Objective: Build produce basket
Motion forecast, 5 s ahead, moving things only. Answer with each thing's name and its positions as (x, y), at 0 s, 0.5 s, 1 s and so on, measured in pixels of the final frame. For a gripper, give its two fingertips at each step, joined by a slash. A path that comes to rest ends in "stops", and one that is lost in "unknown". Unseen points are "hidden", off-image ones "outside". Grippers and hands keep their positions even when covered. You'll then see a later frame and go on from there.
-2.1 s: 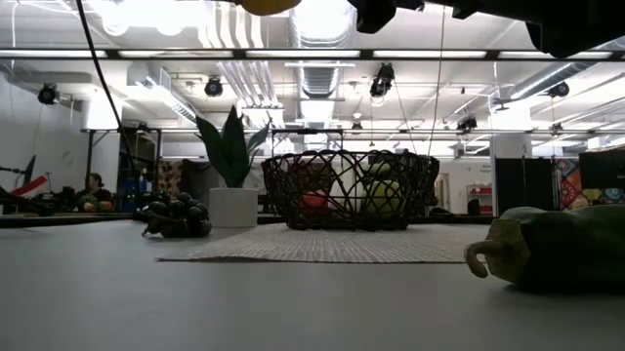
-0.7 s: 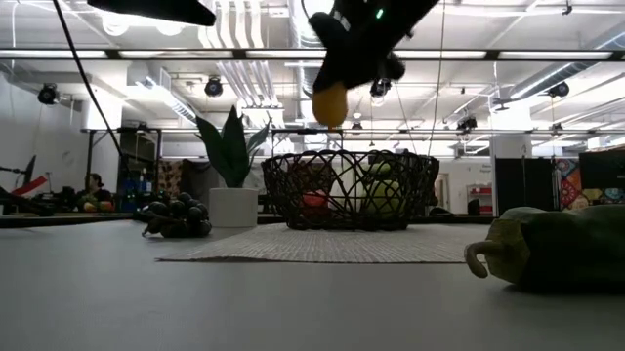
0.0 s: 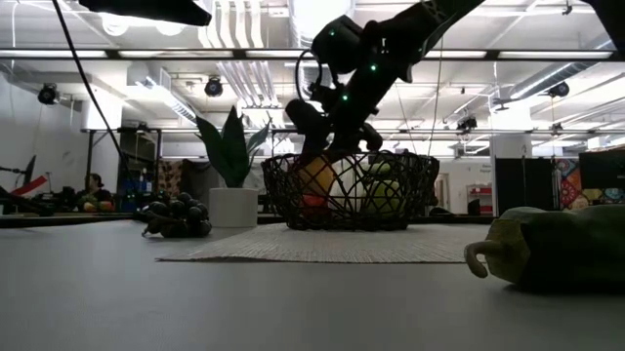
yellow-orange fruit: (316, 175) (315, 190) (320, 203) stops
robot's left gripper: (207, 19)/(204, 19) (207, 19)/(204, 19) (207, 19)/(205, 17) (207, 21)/(206, 15) (206, 23)/(207, 10) (218, 44)/(222, 14) (32, 180)/(38, 111) outside outside outside outside
robot's right gripper: (301, 163)/(316, 165) (297, 164)/(320, 167) (290, 126)/(313, 133) (286, 66)/(306, 82) (304, 16)/(311, 46) (331, 25)/(320, 46) (344, 30)/(330, 46) (352, 46)/(336, 59) (352, 47)/(337, 62) (354, 50)/(338, 65) (366, 75)/(349, 87)

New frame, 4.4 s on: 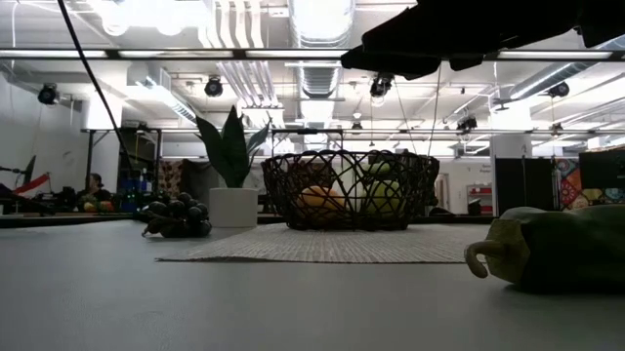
red-orange mango: hidden hidden (9, 44) (143, 24) (239, 21) (276, 29) (292, 33) (294, 37) (316, 74) (349, 113) (348, 73)
robot's left gripper: outside outside outside outside outside (291, 17)/(311, 10) (308, 8)/outside (305, 12)/outside outside outside outside
robot's right gripper: (353, 48)/(337, 63) (363, 70)/(346, 82) (364, 64)/(348, 80) outside outside outside outside/(292, 6) outside/(291, 6) (296, 13)/(300, 39) (321, 72)/(325, 91) (323, 33)/(327, 55)

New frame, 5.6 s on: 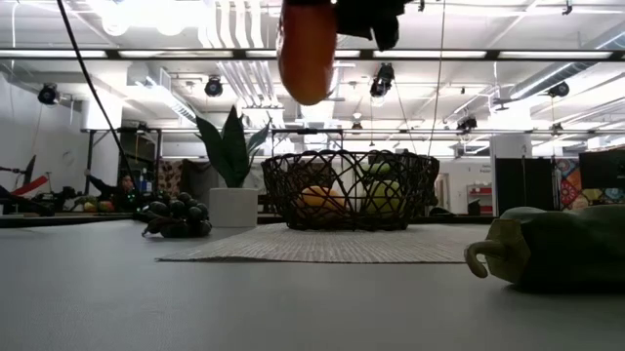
red-orange mango: (308, 50) (316, 68) (323, 139) (317, 156) (311, 173) (309, 179) stops
robot's right gripper: (284, 9)/(296, 28) (293, 42)/(307, 53) (308, 115)/(324, 121) (289, 149)/(306, 156) (284, 146)/(309, 156) (295, 88)/(317, 105) outside/(343, 34) outside/(427, 42) outside/(547, 181) outside/(589, 209) outside/(559, 262)

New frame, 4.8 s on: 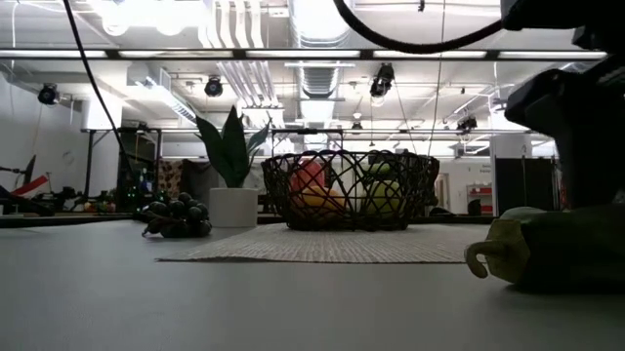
long green pepper: (571, 249) (573, 249) (540, 163) (506, 78) (460, 52) (415, 26) (369, 0) (361, 19) (353, 37) (361, 80) (373, 130)
robot's right gripper: outside/(581, 223) outside/(557, 273) (610, 278)/(582, 273) (462, 102)/(449, 106) outside outside outside (326, 15)/(330, 21) (327, 32)/(331, 37) (334, 54)/(339, 57) (356, 122)/(361, 123)

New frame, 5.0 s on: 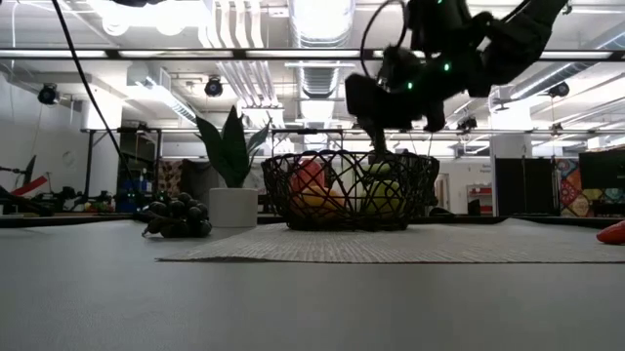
long green pepper: (373, 130) (373, 166) (363, 184) stops
bunch of dark grapes: (178, 216) (178, 216) (178, 216) (178, 216) (178, 216) (178, 216) (180, 215) (185, 210) (190, 206) (194, 205) (197, 209)
robot's left gripper: outside outside outside outside (208, 88)/(231, 65) (177, 190)/(212, 180) (165, 214)/(203, 210) (173, 219)/(196, 217) (184, 209)/(196, 208) (207, 146)/(216, 141) (227, 97)/(234, 87)
robot's right gripper: (356, 122)/(361, 123) (353, 148)/(361, 149) (347, 146)/(365, 150) (354, 93)/(372, 100) (388, 31)/(395, 51) (389, 50)/(393, 66) (387, 66)/(391, 80) (387, 66)/(391, 81) (386, 66)/(392, 81) (373, 63)/(381, 82) (340, 79)/(355, 100)

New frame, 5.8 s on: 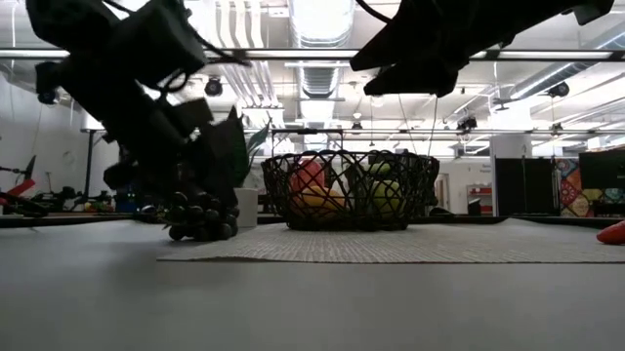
bunch of dark grapes: (201, 216) (205, 217) (225, 174) (255, 106) (269, 77) (282, 48) (292, 31) (293, 32) (313, 42) (347, 70) (367, 86)
robot's left gripper: (202, 205)/(232, 199) (209, 219)/(225, 217) (222, 182)/(223, 181) (261, 56)/(262, 55) (282, 25)/(282, 23) (296, 11)/(296, 10) outside (291, 6)/outside (262, 17)/outside (238, 9)/outside outside
robot's right gripper: (346, 71)/(358, 91) (347, 73)/(359, 93) (348, 75)/(360, 95) (329, 75)/(343, 97) (300, 41)/(311, 70) (293, 26)/(301, 51) (291, 23)/(292, 25) (291, 25)/(291, 25) (307, 39)/(307, 39) (345, 51)/(345, 51) (378, 109)/(378, 109)

